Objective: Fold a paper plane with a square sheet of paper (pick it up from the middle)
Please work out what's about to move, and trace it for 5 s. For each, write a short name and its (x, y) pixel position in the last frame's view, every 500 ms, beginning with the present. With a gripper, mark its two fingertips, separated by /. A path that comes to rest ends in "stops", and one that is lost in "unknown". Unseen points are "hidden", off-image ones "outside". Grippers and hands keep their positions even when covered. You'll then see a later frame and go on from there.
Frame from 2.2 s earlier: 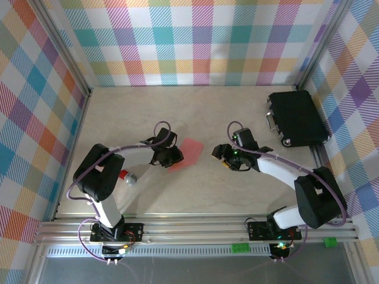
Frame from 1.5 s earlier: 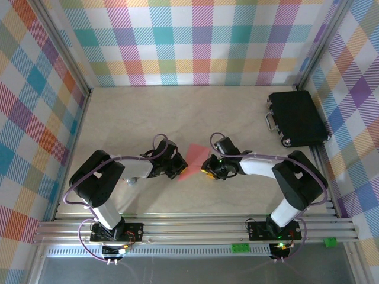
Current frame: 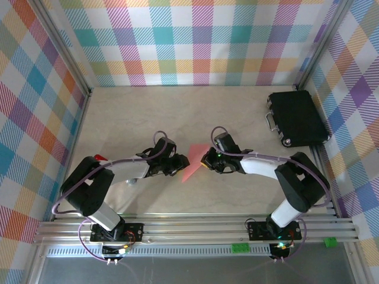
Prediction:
pink folded paper: (196, 159) (201, 159) (207, 159) (211, 159) (210, 161) (210, 162) (209, 163) stops
robot's left gripper: (182, 168)/(188, 165) (189, 164)/(199, 169) (198, 169)/(205, 176) (202, 169)/(206, 173) (203, 173)/(204, 174) (203, 174)/(203, 174) (206, 172)/(206, 172) (206, 171)/(206, 171) (204, 174)/(205, 174) (198, 176)/(202, 175) (196, 179)/(199, 179)
robot's right gripper: (202, 162)/(202, 162) (212, 161)/(212, 161) (214, 163)/(214, 164) (214, 163)/(214, 164) (219, 154)/(225, 165) (220, 157)/(231, 166) (213, 161)/(228, 165) (211, 163)/(225, 166) stops

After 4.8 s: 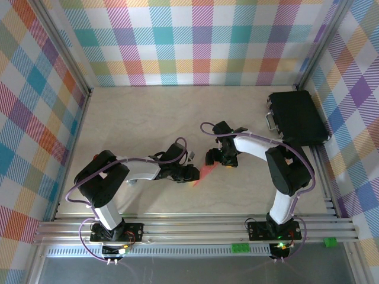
robot's left gripper: (197, 179)/(199, 178) (197, 179)/(199, 179) (197, 179)/(199, 179) (197, 179)/(199, 179) (197, 179)/(199, 179) (197, 179)/(199, 179) (197, 179)/(199, 179) (197, 179)/(199, 179) (197, 179)/(199, 179) (197, 179)/(199, 179) (194, 165)/(198, 165)
robot's right gripper: (210, 165)/(226, 166) (210, 165)/(226, 166) (210, 160)/(226, 162) (210, 164)/(221, 167) (207, 166)/(212, 168) (203, 162)/(206, 164) (206, 163)/(210, 164) (209, 164)/(212, 165) stops

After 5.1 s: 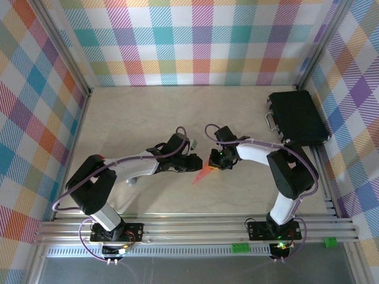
robot's left gripper: (200, 166)/(202, 166) (204, 174)/(204, 173) (206, 174)/(206, 174) (205, 174)/(206, 174) (205, 176)/(205, 176) (203, 177)/(204, 177) (202, 176)/(202, 176) (201, 177)/(201, 177) (196, 180)/(197, 180) (184, 187)/(185, 187) (199, 175)/(200, 175)

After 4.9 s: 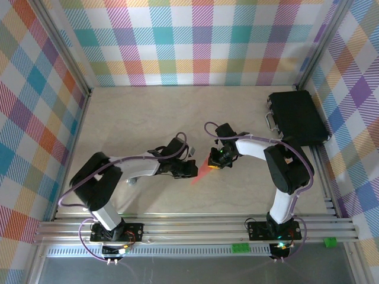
robot's left gripper: (197, 175)/(197, 175) (199, 175)/(199, 175) (199, 176)/(199, 176) (199, 176)/(199, 176) (199, 176)/(199, 176) (198, 176)/(199, 176) (198, 176)/(199, 176) (198, 176)/(199, 176) (189, 158)/(200, 157) (163, 161)/(181, 159) (159, 165)/(178, 163)
robot's right gripper: (210, 167)/(211, 167) (209, 165)/(211, 166) (204, 168)/(205, 169) (205, 171)/(205, 171) (205, 170)/(205, 170) (215, 161)/(215, 162) (221, 157)/(222, 157) (229, 152)/(230, 152) (226, 147)/(235, 152) (205, 163)/(220, 168) (204, 164)/(219, 169)

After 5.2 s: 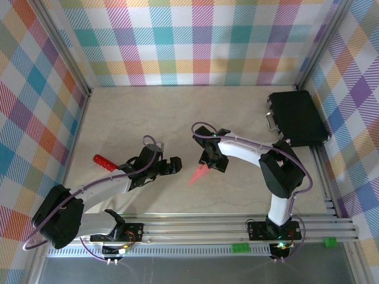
pink folded paper: (206, 165) (205, 165) (203, 165) (200, 165) (198, 166) (196, 166) (195, 164) (193, 162) (191, 165) stops
robot's left gripper: (159, 165)/(178, 163) (159, 164)/(177, 162) (153, 164)/(171, 158) (155, 165)/(171, 158) (168, 168)/(180, 163) (186, 167)/(190, 165) (186, 162)/(186, 162) (180, 162)/(180, 162) (180, 165)/(180, 165) (182, 165)/(182, 165) (183, 165)/(183, 165)
robot's right gripper: (206, 164)/(219, 169) (212, 166)/(214, 167) (200, 154)/(201, 154) (196, 161)/(197, 161) (203, 162)/(203, 163) (203, 162)/(203, 162) (204, 160)/(205, 160) (205, 158)/(206, 159) (206, 161)/(209, 163) (195, 168)/(203, 169) (187, 176)/(196, 176)

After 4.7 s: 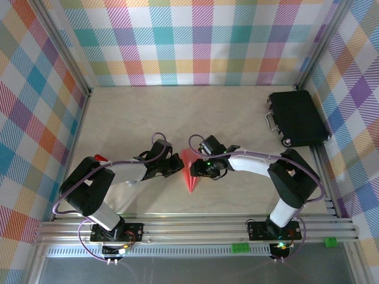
pink folded paper: (190, 166) (190, 166) (191, 167) (191, 167) (192, 167) (194, 168) (196, 167) (195, 150) (195, 139) (196, 131) (195, 130)
robot's left gripper: (182, 165)/(183, 165) (183, 165)/(183, 165) (184, 165)/(184, 165) (184, 165)/(184, 165) (183, 165)/(185, 164) (171, 163)/(178, 159) (164, 166)/(175, 160) (158, 167)/(174, 159) (155, 167)/(172, 159) stops
robot's right gripper: (192, 175)/(201, 175) (186, 178)/(196, 177) (186, 179)/(196, 178) (192, 177)/(198, 177) (191, 176)/(197, 176) (194, 176)/(198, 176) (197, 176)/(199, 176) (195, 158)/(196, 158) (198, 140)/(199, 140) (196, 139)/(200, 138) (196, 139)/(203, 138)

